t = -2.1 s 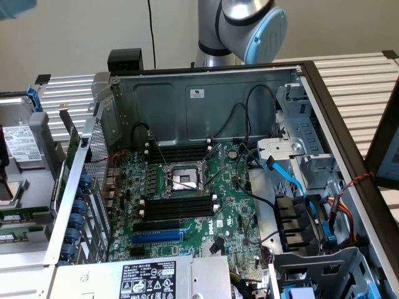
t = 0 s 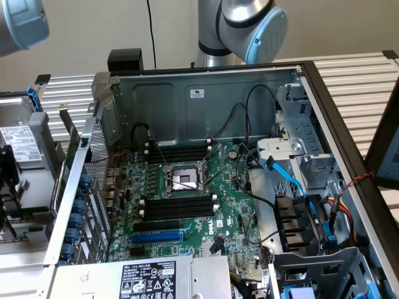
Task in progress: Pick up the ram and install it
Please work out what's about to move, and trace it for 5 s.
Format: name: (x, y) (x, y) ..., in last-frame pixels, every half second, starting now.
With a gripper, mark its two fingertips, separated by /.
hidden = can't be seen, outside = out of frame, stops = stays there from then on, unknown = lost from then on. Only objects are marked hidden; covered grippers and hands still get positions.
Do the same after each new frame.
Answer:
green RAM stick: (9, 235) (9, 235) (9, 235) (9, 235) (9, 235) (7, 229) (5, 223) (2, 216) (0, 209) (0, 199) (0, 188)
black two-finger gripper: (16, 237)/(21, 218) (16, 237)/(21, 222) (17, 237)/(21, 225) (18, 237)/(21, 229) (19, 237)/(21, 232) (16, 231)/(17, 227) (11, 224)/(13, 220) (7, 217)/(9, 213) (3, 209)/(4, 206) outside outside

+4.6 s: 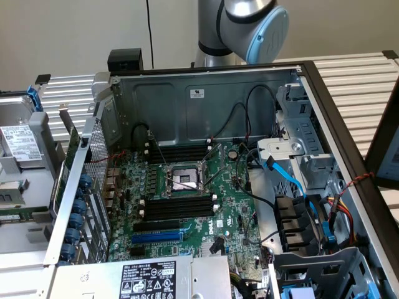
green RAM stick: (0, 197) (0, 185) (0, 175) (0, 165) (0, 162) (0, 159) (0, 155) (0, 148) (0, 137) (1, 129) (7, 121)
black two-finger gripper: outside outside outside outside outside (0, 159)/(2, 156) (1, 157)/(4, 153) (3, 150)/(6, 146) (5, 139)/(8, 135) (10, 131)/(13, 127) (18, 123)/(20, 119)

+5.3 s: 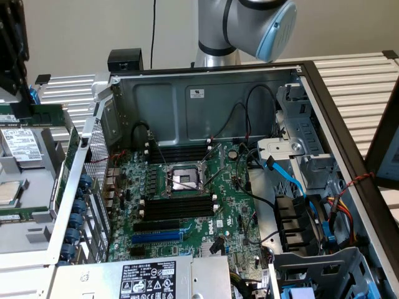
green RAM stick: (12, 116) (19, 113) (28, 111) (39, 109) (50, 108) (62, 107) (75, 107) (90, 106) (106, 105) (121, 102) (132, 98)
black two-finger gripper: (24, 118)/(26, 114) (31, 115)/(33, 111) (41, 113)/(42, 109) (52, 111)/(53, 108) (63, 110)/(65, 106) (76, 109)/(77, 105) (89, 108)/(90, 104) (104, 107)/(105, 103) (120, 106)/(121, 102) (135, 104)/(136, 100) (145, 99)/(146, 95)

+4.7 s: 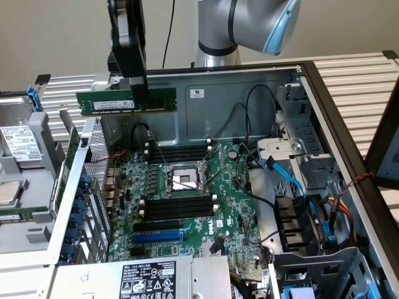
green RAM stick: (127, 102) (135, 95) (142, 91) (147, 89) (151, 89) (154, 89) (156, 89) (159, 89) (162, 91) (165, 93) (168, 95)
black two-finger gripper: (141, 103)/(142, 99) (148, 96)/(149, 92) (154, 91)/(155, 87) (159, 89)/(160, 85) (163, 90)/(163, 86) (166, 89)/(166, 86) (168, 89)/(169, 85) (171, 89)/(171, 85) (174, 91)/(174, 87) (176, 93)/(177, 90) (179, 96)/(179, 92)

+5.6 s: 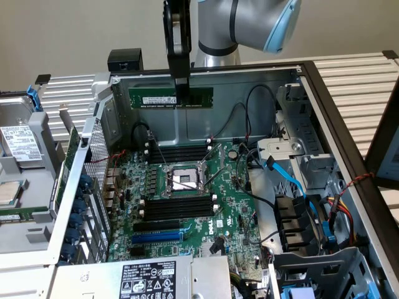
green RAM stick: (171, 98) (172, 102) (172, 106) (173, 111) (172, 113) (172, 113) (172, 114) (172, 117) (172, 123) (172, 128) (173, 133)
black two-finger gripper: (183, 98)/(183, 95) (183, 103)/(183, 99) (183, 107)/(183, 103) (183, 111)/(183, 108) (183, 113)/(183, 109) (182, 113)/(182, 110) (182, 114)/(182, 110) (183, 117)/(183, 113) (182, 123)/(182, 119) (182, 128)/(182, 124) (183, 133)/(183, 129)

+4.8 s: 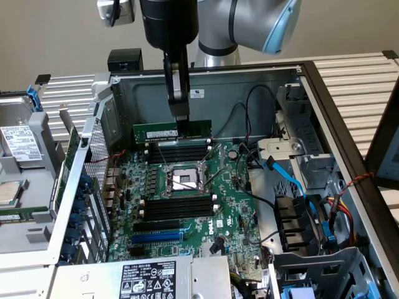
green RAM stick: (173, 131) (173, 135) (173, 137) (173, 139) (173, 140) (173, 141) (173, 143) (174, 147) (174, 151) (174, 155) (174, 160)
black two-finger gripper: (183, 131)/(183, 128) (183, 135)/(183, 131) (183, 137)/(183, 133) (183, 139)/(183, 135) (183, 140)/(183, 136) (183, 141)/(183, 138) (183, 143)/(183, 140) (184, 147)/(184, 144) (184, 151)/(184, 147) (184, 156)/(184, 152) (184, 161)/(184, 157)

